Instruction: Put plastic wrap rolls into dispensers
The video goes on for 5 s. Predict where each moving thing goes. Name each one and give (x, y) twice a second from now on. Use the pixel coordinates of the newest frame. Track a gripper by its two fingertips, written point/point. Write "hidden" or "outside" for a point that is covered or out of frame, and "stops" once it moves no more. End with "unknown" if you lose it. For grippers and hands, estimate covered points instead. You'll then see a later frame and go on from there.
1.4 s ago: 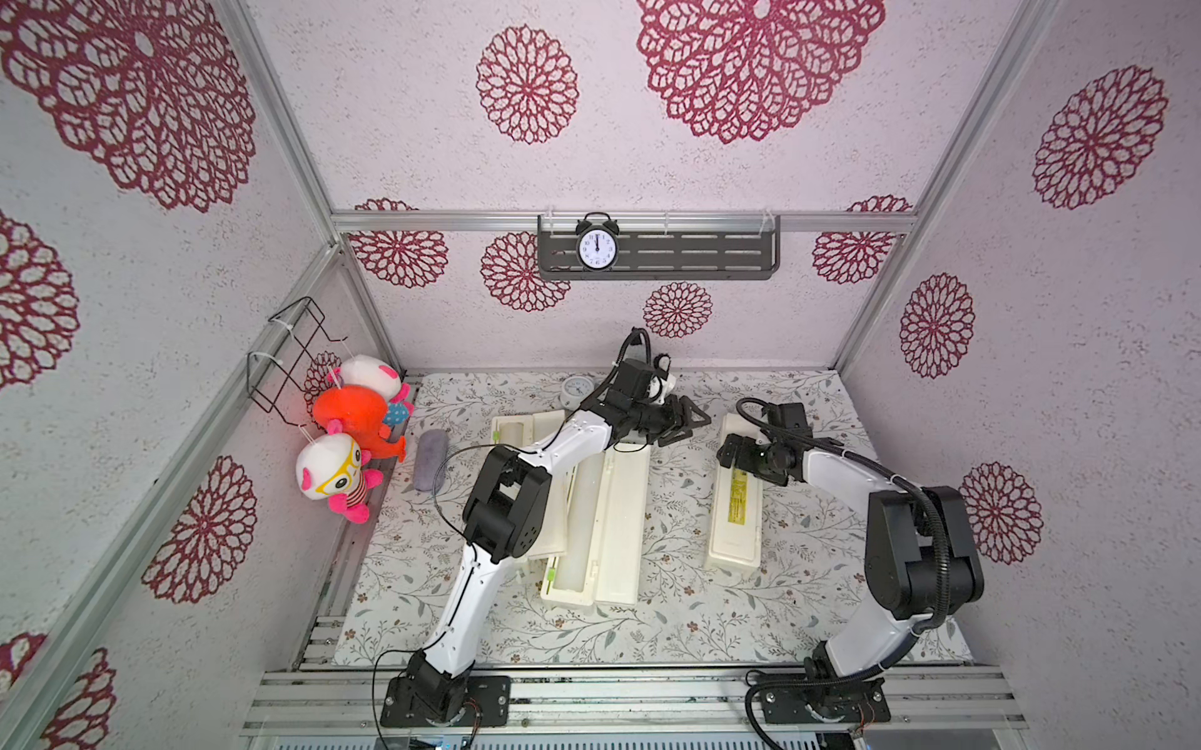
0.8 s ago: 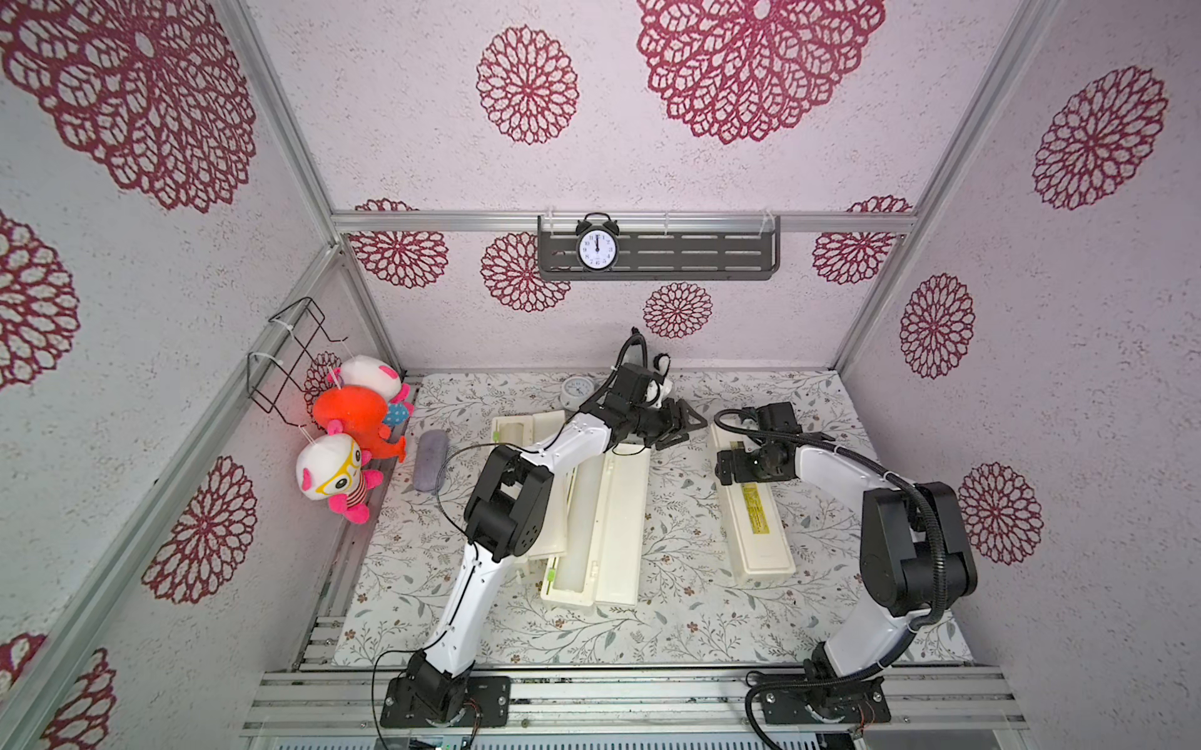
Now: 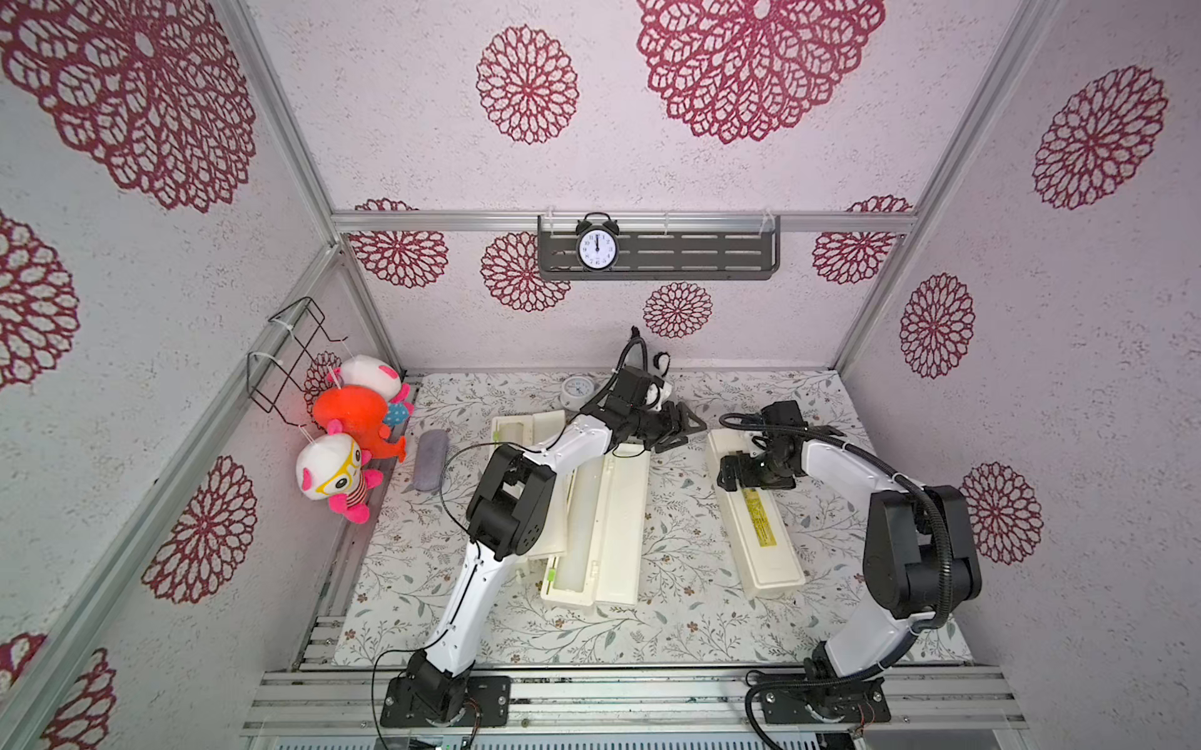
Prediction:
robot's left gripper: (687, 438)/(704, 425) (686, 442)/(704, 429) (687, 444)/(704, 431) (693, 451)/(710, 438) (701, 457)/(718, 445) (697, 466)/(714, 455) (697, 466)/(714, 455) (703, 467)/(719, 455) (714, 471)/(730, 458) (716, 467)/(733, 453) (710, 462)/(729, 449)
robot's right gripper: (720, 482)/(761, 482) (728, 482)/(771, 481) (729, 479)/(774, 478) (731, 477)/(770, 478) (724, 466)/(758, 469) (734, 474)/(776, 475) (728, 486)/(768, 485) (724, 484)/(762, 484) (722, 478)/(765, 477) (749, 476)/(797, 477) (781, 469)/(830, 479)

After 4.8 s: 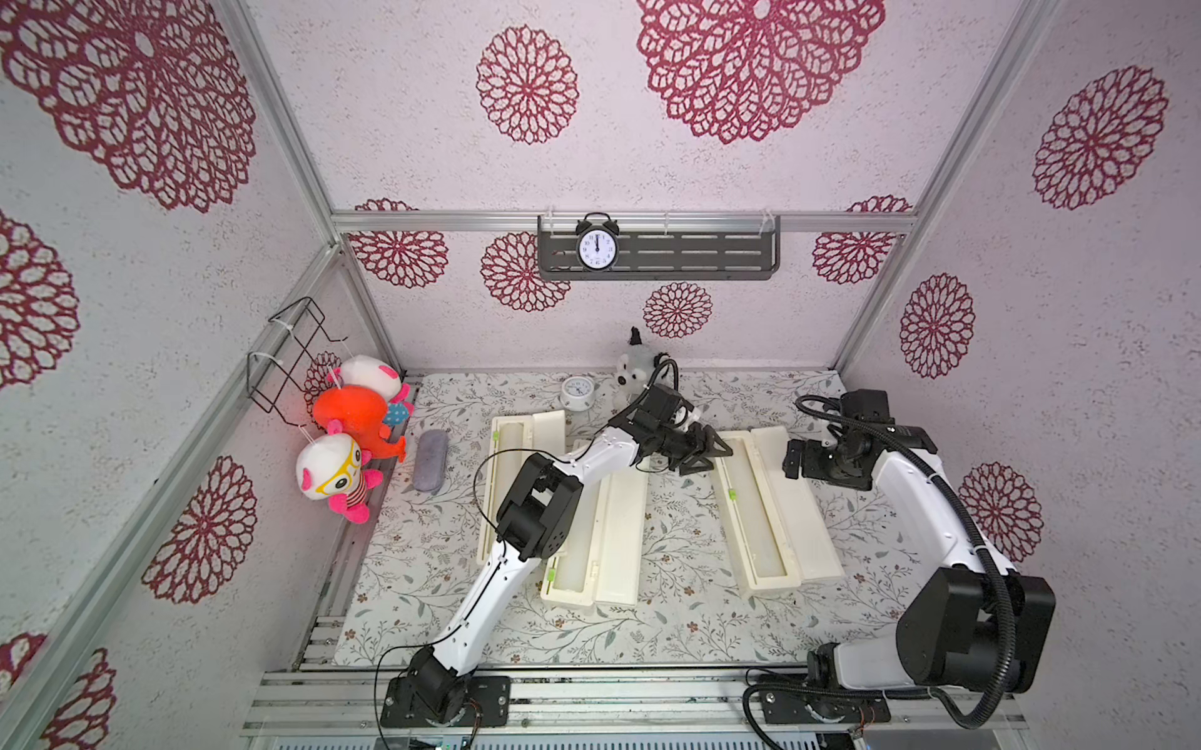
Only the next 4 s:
robot's left gripper: (714, 466)/(733, 452) (698, 436)/(721, 425) (577, 396)/(612, 386) (443, 443)/(486, 431) (411, 445)/(457, 431) (412, 484)/(457, 470) (407, 465)/(454, 452) stops
robot's right gripper: (783, 467)/(833, 475) (782, 457)/(830, 468) (761, 454)/(807, 460) (778, 464)/(827, 469) (787, 474)/(836, 483) (782, 473)/(831, 480) (788, 479)/(838, 487) (773, 466)/(820, 471) (772, 467)/(820, 472)

